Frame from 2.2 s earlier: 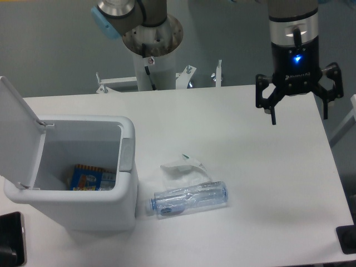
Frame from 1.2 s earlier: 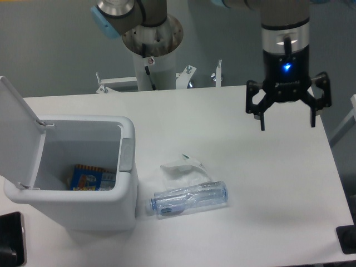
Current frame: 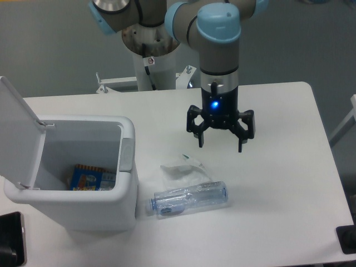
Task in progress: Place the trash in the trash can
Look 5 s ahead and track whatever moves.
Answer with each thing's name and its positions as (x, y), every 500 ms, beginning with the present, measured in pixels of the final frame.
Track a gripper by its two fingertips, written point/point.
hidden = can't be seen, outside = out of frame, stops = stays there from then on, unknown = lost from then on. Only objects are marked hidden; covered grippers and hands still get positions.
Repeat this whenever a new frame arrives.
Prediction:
white plastic wrapper: (185, 173) (185, 173) (185, 173) (185, 173) (186, 170) (193, 164) (205, 159) (233, 157) (261, 154) (223, 155) (177, 156)
gripper: (239, 149)/(203, 145) (216, 155)/(191, 138) (190, 163)/(172, 142) (178, 169)/(162, 147) (173, 166)/(166, 158) (171, 161)/(171, 160) (187, 153)/(186, 153) (218, 159)/(216, 159) (251, 149)/(249, 149) (209, 153)/(207, 153) (158, 155)/(156, 154)

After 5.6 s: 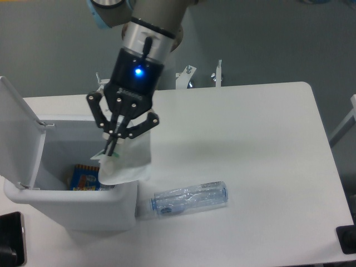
white plastic wrapper: (126, 158) (105, 160) (102, 173) (103, 179) stops
gripper: (110, 153)/(107, 152) (82, 151)/(78, 150) (91, 156)/(64, 145) (127, 164)/(99, 154) (214, 169)/(187, 163) (241, 178)/(217, 171) (245, 185)/(214, 168) (221, 192)/(195, 173) (200, 199)/(179, 178) (193, 204)/(173, 182) (186, 212)/(168, 189)

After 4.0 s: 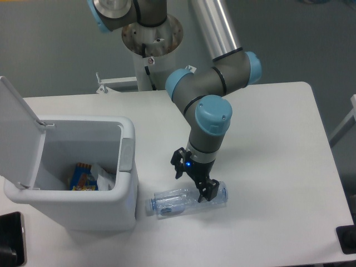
clear plastic bottle: (189, 199) (189, 199) (189, 199) (189, 198) (188, 197) (188, 197) (190, 198) (196, 197) (202, 195) (208, 193) (219, 194)
gripper: (200, 199)/(179, 178) (193, 204)/(173, 182) (186, 212)/(168, 189) (183, 213)/(167, 192) (182, 212)/(169, 195) (183, 212)/(171, 195) (183, 211)/(171, 196) (190, 211)/(179, 197) (197, 210)/(185, 196) (204, 209)/(191, 196) (214, 210)/(200, 198)

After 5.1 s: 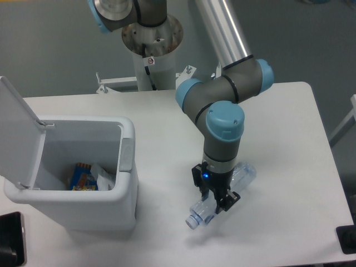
clear plastic bottle: (222, 194) (228, 207) (235, 216) (207, 200) (128, 176) (62, 163) (64, 166) (77, 177) (75, 184) stops
gripper: (220, 210)/(206, 198) (229, 222)/(211, 212) (248, 232)/(221, 223) (236, 216)/(206, 209) (138, 192)/(107, 182) (55, 174)/(27, 161) (58, 176)/(26, 160) (76, 178)/(37, 161) (149, 177)/(101, 163) (258, 158)/(204, 153) (323, 136)/(268, 138)

